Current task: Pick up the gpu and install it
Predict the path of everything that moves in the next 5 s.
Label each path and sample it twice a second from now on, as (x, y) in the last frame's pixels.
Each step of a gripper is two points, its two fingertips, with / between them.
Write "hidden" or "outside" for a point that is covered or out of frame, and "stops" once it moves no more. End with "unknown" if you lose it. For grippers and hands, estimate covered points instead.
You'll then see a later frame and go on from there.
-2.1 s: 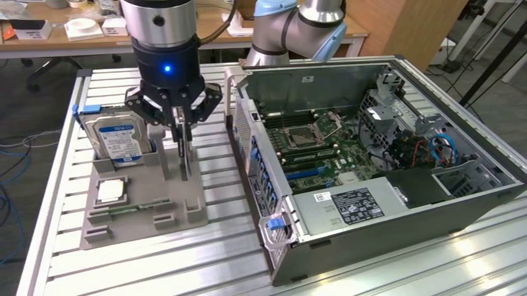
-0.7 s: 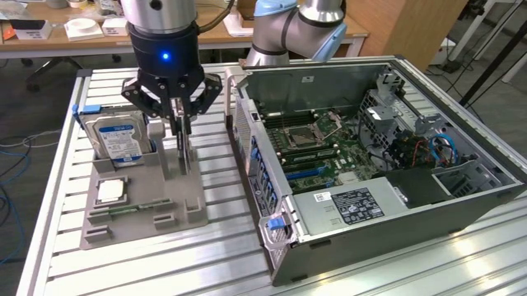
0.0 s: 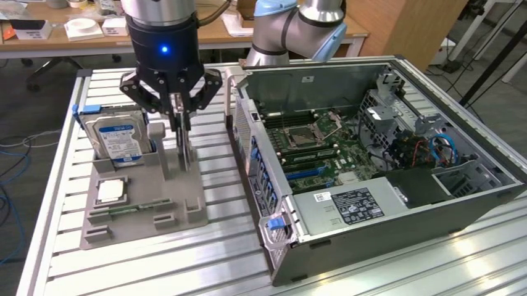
black graphics card: (181, 136) (181, 133) (180, 129) (180, 126) (179, 122) (179, 118) (178, 115) (177, 112) (177, 109) (176, 106) (176, 102)
gripper: (187, 128)/(176, 129) (186, 125)/(175, 126) (186, 122)/(175, 123) (186, 118)/(174, 119) (185, 115)/(174, 116) (185, 111)/(173, 112) (184, 108)/(173, 109) (184, 105)/(172, 106) (183, 102)/(172, 103) (183, 100)/(171, 101) (183, 97)/(171, 98)

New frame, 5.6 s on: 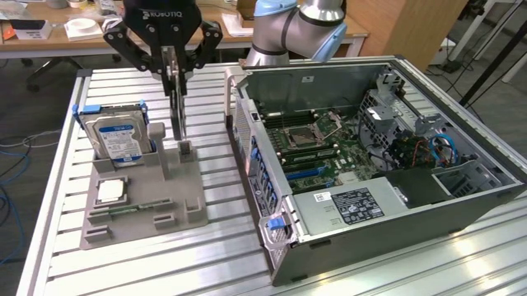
black graphics card: (175, 99) (176, 98) (177, 97) (177, 97) (178, 96) (180, 96) (182, 96) (184, 96) (186, 96) stops
gripper: (182, 93)/(170, 93) (182, 90)/(170, 91) (182, 90)/(170, 91) (183, 90)/(171, 91) (184, 90)/(172, 91) (186, 90)/(174, 91) (188, 90)/(176, 90) (190, 90)/(178, 90) (192, 89)/(180, 90) stops

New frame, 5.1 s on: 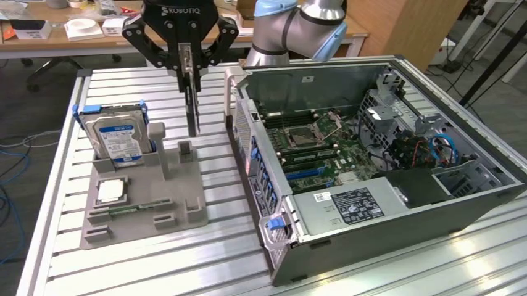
black graphics card: (190, 95) (192, 95) (194, 95) (196, 95) (198, 95) (199, 95) (201, 95) (203, 94) (205, 94) stops
gripper: (196, 89)/(184, 90) (198, 89)/(186, 89) (199, 89)/(188, 89) (201, 89)/(189, 89) (203, 89)/(191, 89) (204, 88)/(192, 89) (206, 88)/(194, 89) (208, 88)/(196, 89) (210, 88)/(198, 88) stops

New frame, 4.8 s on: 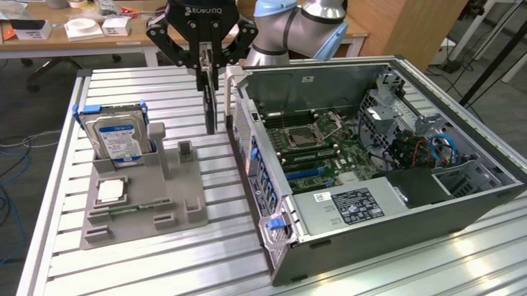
black graphics card: (208, 94) (211, 94) (213, 94) (215, 94) (218, 94) (220, 93) (223, 93) (225, 93) (228, 93) (230, 93) (232, 93)
gripper: (213, 88)/(201, 88) (215, 87)/(203, 88) (217, 87)/(206, 88) (219, 87)/(208, 88) (222, 87)/(210, 87) (224, 87)/(213, 87) (226, 87)/(215, 87) (229, 86)/(218, 87) (231, 86)/(220, 87) (233, 86)/(222, 86) (236, 86)/(224, 86)

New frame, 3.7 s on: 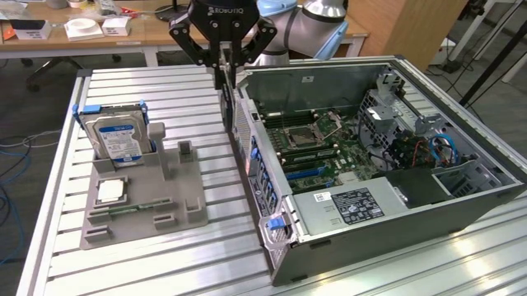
black graphics card: (226, 93) (229, 93) (231, 93) (233, 93) (236, 93) (238, 92) (240, 92) (242, 92) (244, 92) stops
gripper: (230, 86)/(219, 87) (232, 86)/(221, 87) (234, 86)/(223, 86) (236, 86)/(225, 86) (239, 85)/(228, 86) (241, 85)/(230, 86) (243, 85)/(232, 86) (245, 85)/(234, 85) (246, 85)/(235, 85) stops

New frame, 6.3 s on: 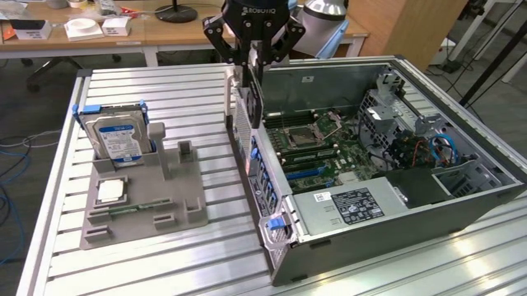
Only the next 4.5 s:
black graphics card: (254, 92) (257, 92) (259, 92) (261, 92) (263, 91) (266, 91) (268, 91) (270, 91) (272, 91) (274, 91)
gripper: (255, 84)/(245, 85) (257, 84)/(247, 84) (259, 84)/(249, 84) (261, 84)/(251, 84) (263, 83)/(253, 84) (265, 83)/(255, 84) (267, 83)/(257, 84) (269, 83)/(259, 83) stops

